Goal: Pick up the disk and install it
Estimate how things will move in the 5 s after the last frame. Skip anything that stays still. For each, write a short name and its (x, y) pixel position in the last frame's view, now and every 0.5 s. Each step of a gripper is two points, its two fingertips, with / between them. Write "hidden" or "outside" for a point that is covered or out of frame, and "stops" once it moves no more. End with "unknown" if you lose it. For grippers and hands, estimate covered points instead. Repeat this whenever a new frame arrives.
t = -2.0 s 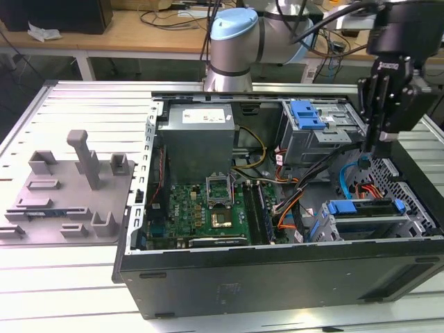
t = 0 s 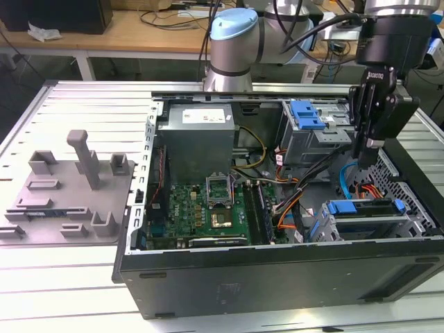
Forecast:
gripper: (362, 159)/(368, 164) (362, 161)/(369, 165) (362, 161)/(369, 166) (364, 163)/(366, 164) (364, 163)/(366, 164) (368, 169)/(370, 170) (365, 171)/(367, 173) (364, 173)/(366, 175) (367, 177)/(369, 180) (369, 179)/(370, 182) (369, 181)/(371, 184)

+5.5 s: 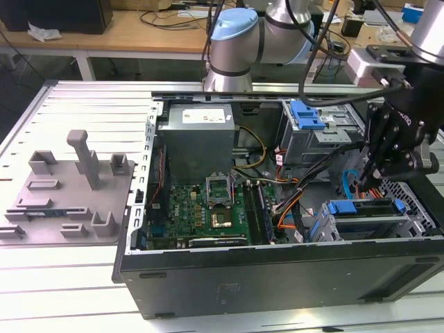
gripper: (369, 182)/(371, 185) (373, 184)/(374, 187) (374, 185)/(376, 188) (374, 185)/(376, 189) (374, 187)/(376, 191) (374, 189)/(376, 192) (374, 191)/(376, 194) (374, 193)/(375, 196) stops

